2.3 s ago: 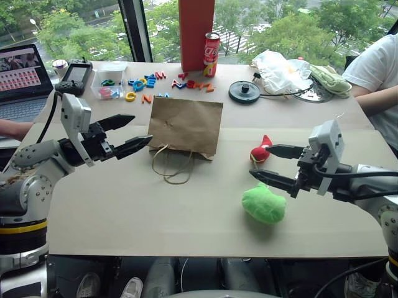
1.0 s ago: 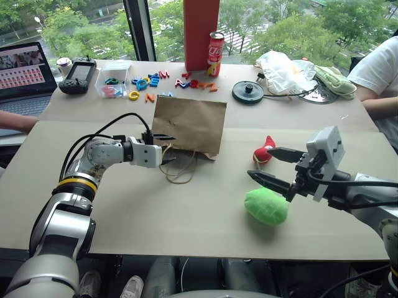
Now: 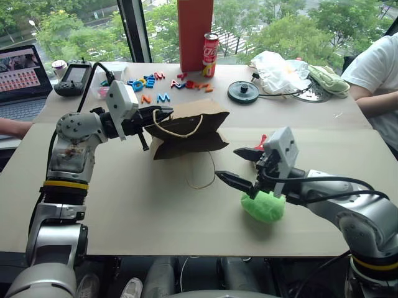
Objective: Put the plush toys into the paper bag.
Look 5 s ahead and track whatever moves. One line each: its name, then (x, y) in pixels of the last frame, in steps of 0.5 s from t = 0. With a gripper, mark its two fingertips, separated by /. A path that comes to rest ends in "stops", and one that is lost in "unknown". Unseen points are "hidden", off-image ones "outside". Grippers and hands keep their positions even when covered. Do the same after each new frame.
green plush toy: (264, 205) (264, 205) (264, 205) (264, 205) (264, 205) (264, 205) (259, 195) (236, 152) (218, 133) (205, 129) (199, 125)
left gripper: (173, 110)/(172, 112) (178, 114)/(177, 117) (178, 101)/(176, 103) (177, 100)/(176, 102) (178, 104)/(177, 106) (179, 105)/(178, 107) (180, 105)/(179, 107) (181, 103)/(180, 105) (183, 103)/(182, 105) (186, 106)/(185, 108) (187, 106)/(186, 109)
right gripper: (233, 151)/(215, 173) (203, 144)/(200, 147) (200, 152)/(198, 155) (209, 148)/(206, 150) (251, 170)/(240, 182) (272, 192)/(257, 211) (263, 191)/(254, 203) (239, 149)/(232, 158) (219, 131)/(214, 137) (205, 127)/(200, 132) (219, 124)/(207, 134)

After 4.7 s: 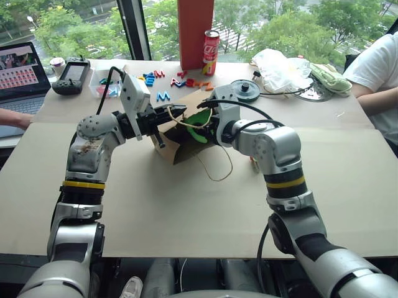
brown paper bag: (192, 126) (193, 126) (193, 126) (195, 125) (195, 126) (194, 126) (194, 126) (195, 125) (195, 127) (201, 127) (202, 127)
red chili plush toy: (261, 151) (260, 151) (259, 151) (252, 148) (249, 147) (243, 145) (210, 139) (181, 134) (176, 138) (182, 132) (182, 132)
right gripper: (200, 125)/(195, 130) (234, 129)/(221, 140) (271, 140)/(256, 153) (254, 149)/(245, 156) (249, 152)/(243, 157) (246, 152)/(240, 158) (212, 143)/(207, 148) (186, 132)/(179, 142) (198, 123)/(180, 143) (209, 145)/(195, 166) (198, 159)/(191, 173)

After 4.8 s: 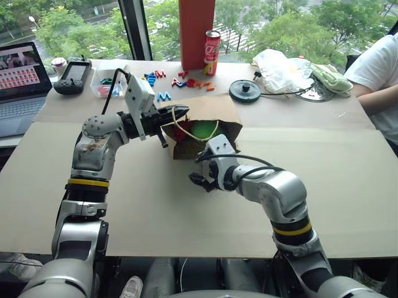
brown paper bag: (202, 127) (202, 127) (205, 131) (209, 135) (210, 137) (210, 138) (210, 138) (210, 138) (211, 136) (212, 132) (217, 132)
green plush toy: (204, 129) (204, 129) (208, 131) (212, 134) (214, 135) (214, 136) (215, 137) hidden hidden (216, 129) hidden
red chili plush toy: (182, 132) (182, 132) (191, 139) (199, 147) (203, 152) (204, 153) (204, 154) hidden hidden hidden hidden
left gripper: (190, 107)/(188, 110) (190, 107)/(188, 110) (190, 108)/(189, 111) (190, 109)/(189, 111) (185, 114)/(189, 120) (173, 121)/(184, 131) (171, 129)/(185, 142) (181, 143)/(193, 160) (186, 148)/(201, 163) (188, 144)/(206, 153) (197, 143)/(201, 146)
right gripper: (199, 155)/(188, 176) (197, 165)/(194, 170) (209, 151)/(206, 155) (221, 137)/(218, 140) (226, 134)/(222, 141) (231, 138)/(222, 155) (227, 151)/(221, 160) (215, 149)/(212, 151) (207, 143)/(205, 145) (204, 143)/(201, 145) (216, 148)/(214, 150)

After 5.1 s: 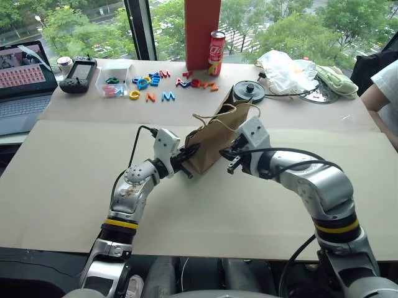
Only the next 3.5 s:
brown paper bag: (217, 132) (217, 133) (203, 148) (202, 172) (201, 177) stops
left gripper: (198, 143)/(200, 146) (199, 143)/(201, 145) (176, 149)/(178, 151) (176, 168)/(177, 171) (174, 169)/(177, 178) (165, 164)/(169, 187) (153, 145)/(154, 170) (148, 135)/(149, 160)
right gripper: (221, 150)/(219, 152) (245, 143)/(243, 145) (265, 132)/(263, 134) (264, 151)/(263, 152) (264, 161)/(264, 163) (262, 163)/(262, 166) (259, 161)/(258, 164) (257, 160)/(257, 162)

